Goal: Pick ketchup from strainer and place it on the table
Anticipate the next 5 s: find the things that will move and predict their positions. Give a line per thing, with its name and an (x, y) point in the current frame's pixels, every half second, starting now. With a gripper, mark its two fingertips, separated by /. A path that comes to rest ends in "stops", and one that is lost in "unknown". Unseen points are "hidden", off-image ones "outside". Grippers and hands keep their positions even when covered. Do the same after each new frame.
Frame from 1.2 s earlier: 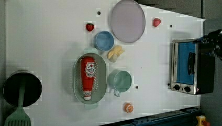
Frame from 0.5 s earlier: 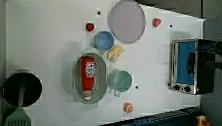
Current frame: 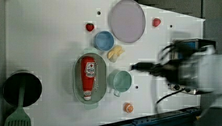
red ketchup bottle: (88, 76) (88, 76) (88, 76) (88, 76) (87, 75) (91, 75) (106, 66) (126, 54) (160, 36) (175, 41) (162, 51)
black robot gripper: (131, 66)/(130, 70) (105, 79)/(105, 93) (96, 79)/(97, 90) (90, 76)/(90, 85) (86, 75)/(90, 79) (89, 74)/(94, 77) (103, 65)/(110, 68) (124, 52)/(131, 55) (156, 34)/(165, 38) (172, 39)/(180, 42) (159, 49)/(166, 52)

